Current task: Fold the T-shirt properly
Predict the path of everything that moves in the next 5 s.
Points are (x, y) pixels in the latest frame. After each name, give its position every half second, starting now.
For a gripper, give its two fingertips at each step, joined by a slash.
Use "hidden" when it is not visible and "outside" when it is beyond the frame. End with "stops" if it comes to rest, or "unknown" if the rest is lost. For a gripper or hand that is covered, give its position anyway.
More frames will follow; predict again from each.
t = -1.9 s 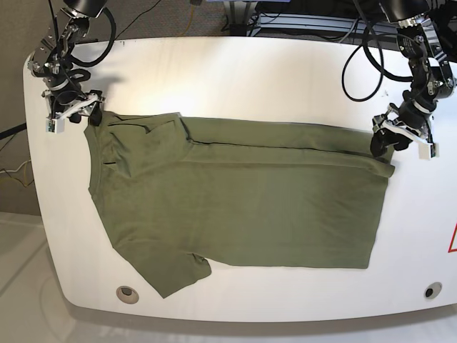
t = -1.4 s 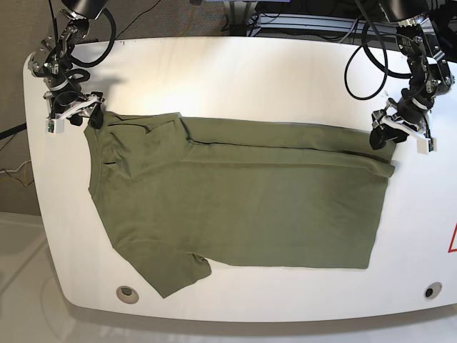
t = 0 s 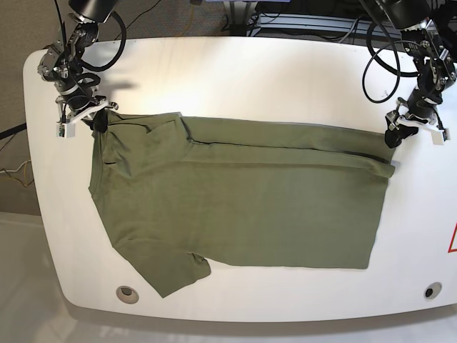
olive green T-shirt: (234, 194) (234, 194) (234, 194) (235, 188) (237, 168) (238, 152) (238, 132) stops
robot's left gripper: (409, 135)/(394, 145) (401, 139)/(390, 147) (396, 140)/(388, 145) (392, 130)/(392, 130) (397, 109)/(396, 110) (399, 95)/(399, 95) (398, 77)/(398, 77) (398, 75)/(398, 75) (399, 75)/(398, 75) (403, 73)/(392, 75) (407, 83)/(394, 86)
robot's right gripper: (103, 129)/(102, 129) (102, 130)/(101, 130) (102, 130)/(101, 129) (103, 125)/(101, 124) (101, 102)/(100, 102) (102, 81)/(100, 81) (102, 59)/(101, 59) (101, 58)/(99, 58) (101, 59)/(99, 59) (106, 58)/(93, 59) (103, 70)/(87, 70)

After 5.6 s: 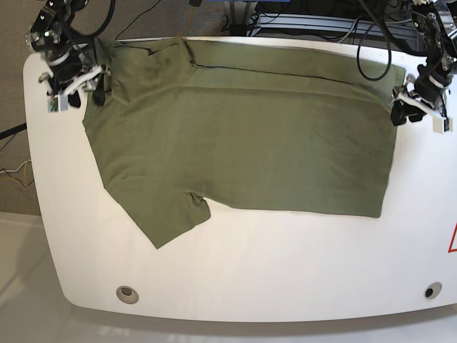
robot's left gripper: (413, 120)/(399, 122) (414, 139)/(398, 140) (412, 156)/(397, 157) (405, 169)/(391, 171) (400, 183)/(386, 185) (404, 179)/(390, 183) (405, 172)/(391, 176) (403, 182)/(391, 187) (403, 180)/(390, 185) (400, 183)/(387, 188) (398, 184)/(385, 189)
robot's right gripper: (102, 101)/(82, 102) (94, 144)/(75, 144) (79, 196)/(61, 194) (94, 214)/(77, 210) (113, 222)/(97, 219) (135, 219)/(120, 216) (162, 209)/(146, 208) (155, 212)/(138, 211) stops

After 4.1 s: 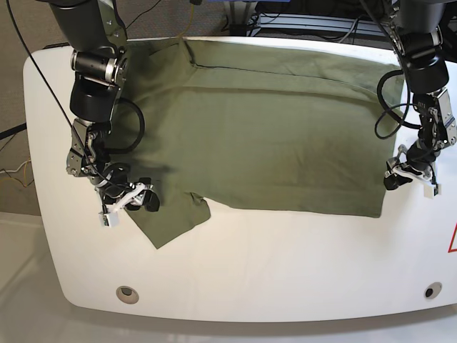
robot's left gripper: (403, 180)/(390, 186) (398, 184)/(385, 189) (398, 184)/(385, 189) (398, 186)/(385, 190) (397, 186)/(385, 191) (394, 189)/(381, 194) (390, 190)/(377, 194) (383, 190)/(371, 193) (383, 190)/(371, 194) (383, 190)/(371, 194) (376, 189)/(375, 190)

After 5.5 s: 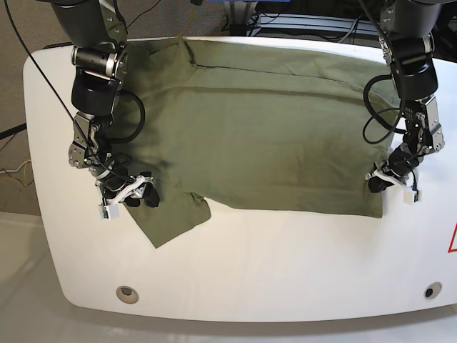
olive green T-shirt: (236, 129) (237, 129) (230, 132) stops
robot's right gripper: (156, 203)/(140, 202) (156, 199)/(139, 200) (138, 213)/(120, 213) (138, 214)/(121, 213) (130, 211)/(122, 210) (124, 219)/(108, 217) (123, 217)/(114, 216) (114, 221)/(114, 221) (116, 216)/(115, 216) (110, 217)/(110, 217) (111, 212)/(111, 212)

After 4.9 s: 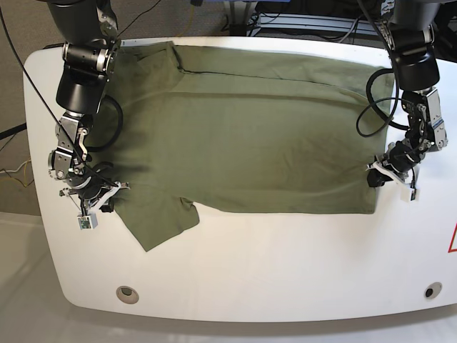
robot's right gripper: (111, 211)/(111, 211) (109, 200)/(108, 200) (108, 187)/(108, 187) (123, 206)/(104, 205) (121, 214)/(102, 210) (120, 214)/(103, 209) (126, 211)/(110, 208) (128, 208)/(127, 208) (127, 208)/(126, 208) (119, 211)/(119, 211) (110, 213)/(109, 213)

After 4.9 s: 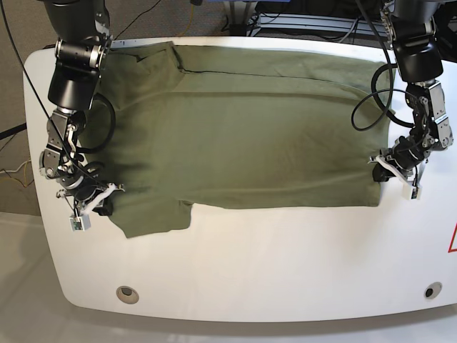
olive green T-shirt: (226, 131) (224, 128) (231, 109) (236, 106) (233, 97) stops
robot's left gripper: (378, 181)/(377, 181) (376, 177)/(375, 177) (389, 164)/(389, 164) (400, 157)/(400, 157) (394, 136)/(394, 136) (394, 125)/(393, 125) (393, 119)/(393, 119) (396, 117)/(389, 116) (407, 125)/(387, 123) (400, 119)/(390, 118) (394, 128)/(380, 126)
robot's right gripper: (112, 216)/(111, 217) (105, 208)/(105, 208) (91, 178)/(91, 178) (83, 162)/(83, 163) (86, 145)/(85, 145) (86, 136)/(86, 136) (90, 129)/(89, 130) (94, 124)/(87, 126) (103, 133)/(86, 137) (118, 142)/(101, 145) (120, 145)/(104, 148)

